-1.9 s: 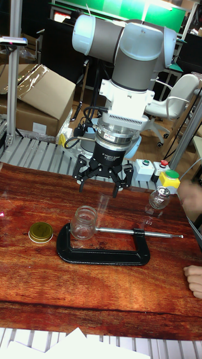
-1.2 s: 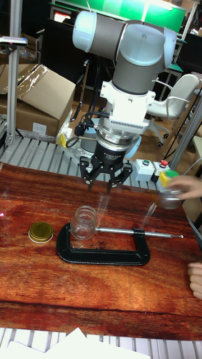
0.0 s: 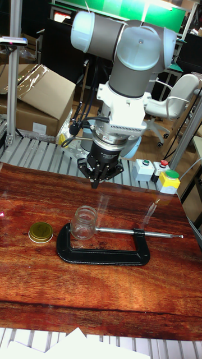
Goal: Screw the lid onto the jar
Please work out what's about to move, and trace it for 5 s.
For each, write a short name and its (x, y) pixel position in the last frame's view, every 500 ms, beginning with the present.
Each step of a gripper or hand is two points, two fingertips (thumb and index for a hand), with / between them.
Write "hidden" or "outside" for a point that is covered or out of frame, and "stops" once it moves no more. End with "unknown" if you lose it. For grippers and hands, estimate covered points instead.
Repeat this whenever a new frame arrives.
small round glass jar with silver cap: hidden hidden hidden hidden hidden hidden hidden (166, 195) (158, 198) stops
black two-finger gripper: (93, 188)/(96, 188) (89, 190)/(92, 190) (86, 192)/(89, 192) (83, 193)/(86, 194) (61, 204)/(63, 204) (53, 215)/(55, 215) (43, 215)/(45, 215) (50, 216)/(52, 215) (53, 215)/(54, 214) (49, 215)/(51, 214) (46, 215)/(47, 213)
human hand on the right: outside outside outside outside outside outside outside (172, 203)/(157, 191) (167, 205)/(149, 191) outside outside

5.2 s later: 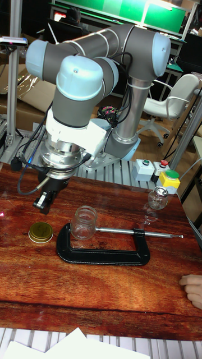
black two-finger gripper: (45, 215)/(46, 213) (41, 217)/(42, 216) (37, 219)/(38, 217) (35, 220)/(36, 218) (37, 221)/(38, 219) (40, 222)/(42, 217) (43, 224)/(48, 213) (45, 228)/(49, 213) (45, 234)/(49, 217) (40, 240)/(44, 222) (40, 242)/(43, 223)
human hand on the left: (184, 277)/(180, 283) (185, 277)/(181, 283) (187, 277)/(182, 282) (189, 278)/(183, 282) (189, 278)/(183, 282) (189, 278)/(183, 282) (189, 277)/(183, 281) (189, 276)/(184, 280) stops

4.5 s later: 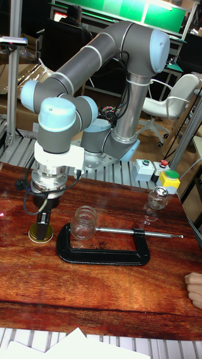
gold metal lid: (41, 232) (41, 232) (41, 232) (41, 232) (41, 232) (41, 232) (41, 232) (39, 227) (50, 218) (68, 213) (87, 207)
black two-finger gripper: (40, 240)/(44, 222) (40, 242)/(43, 223) (40, 243)/(43, 225) (41, 244)/(44, 225) (40, 245)/(44, 226) (39, 244)/(44, 225) (37, 242)/(43, 225) (34, 237)/(43, 221) (43, 227)/(55, 213) (60, 220)/(75, 208) (77, 213)/(95, 202)

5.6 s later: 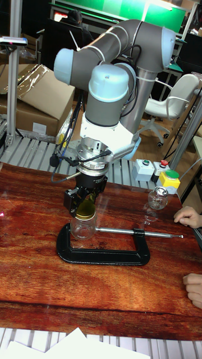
gold metal lid: (85, 211) (83, 212) (88, 211) (91, 210) (88, 212) (88, 213) (88, 213) (88, 212) (88, 211) (88, 214) (88, 214)
black two-finger gripper: (73, 216)/(94, 206) (72, 218)/(92, 207) (76, 216)/(96, 206) (80, 215)/(100, 205) (78, 218)/(97, 207) (78, 219)/(96, 208) (78, 219)/(96, 208) (78, 218)/(96, 207) (78, 217)/(97, 206) (79, 220)/(96, 209) (78, 220)/(96, 209)
human hand on the right: (181, 221)/(175, 221) (180, 222)/(175, 222) (180, 222)/(175, 222) (180, 222)/(175, 222) (180, 222)/(175, 222) (180, 222)/(175, 222) (180, 222)/(175, 222) (180, 223)/(174, 223) (171, 225)/(164, 224) (134, 233)/(120, 227) (131, 232)/(118, 228)
human hand on the left: (189, 276)/(183, 280) (189, 276)/(183, 280) (189, 276)/(183, 280) (189, 276)/(183, 280) (189, 276)/(183, 280) (189, 276)/(183, 280) (189, 276)/(183, 280) (189, 276)/(183, 280) (183, 273)/(176, 277) (157, 255)/(141, 265) (130, 253)/(116, 261)

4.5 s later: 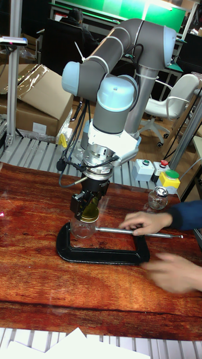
human hand on the right: (134, 233)/(120, 227) (131, 232)/(118, 228) (131, 232)/(118, 228) (131, 232)/(118, 228) (131, 232)/(117, 228) (131, 232)/(117, 228) (131, 232)/(117, 228) (131, 232)/(117, 228) (131, 232)/(118, 228) (131, 232)/(118, 228) (120, 230)/(110, 223)
human hand on the left: (157, 255)/(141, 265) (130, 253)/(116, 261) (125, 249)/(112, 259) (125, 248)/(112, 259) (125, 248)/(112, 259) (125, 248)/(112, 259) (125, 248)/(112, 259) (125, 248)/(112, 259) (125, 248)/(112, 259) (125, 248)/(112, 259) (116, 240)/(99, 250)

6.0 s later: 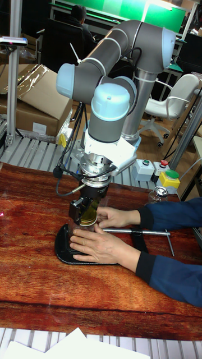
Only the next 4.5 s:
black two-finger gripper: (78, 224)/(94, 211) (78, 224)/(94, 209) (78, 223)/(94, 207) (78, 223)/(94, 205) (77, 224)/(93, 207) (78, 224)/(93, 209) (78, 224)/(93, 209) (78, 223)/(93, 209) stops

